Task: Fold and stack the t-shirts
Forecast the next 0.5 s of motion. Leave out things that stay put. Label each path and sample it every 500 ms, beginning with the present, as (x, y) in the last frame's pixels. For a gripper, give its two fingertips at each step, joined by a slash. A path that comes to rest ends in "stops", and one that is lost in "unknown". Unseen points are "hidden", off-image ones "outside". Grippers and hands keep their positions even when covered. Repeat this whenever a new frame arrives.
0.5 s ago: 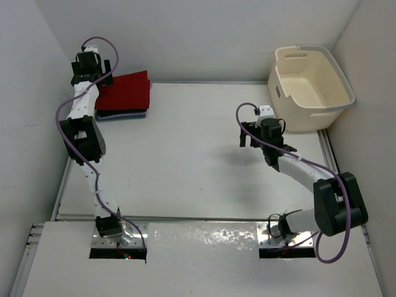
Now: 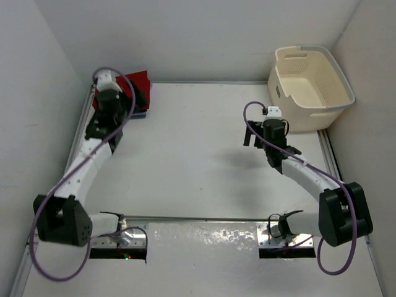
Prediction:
robot's left gripper: (120, 102)/(141, 93) (129, 138)/(148, 128)

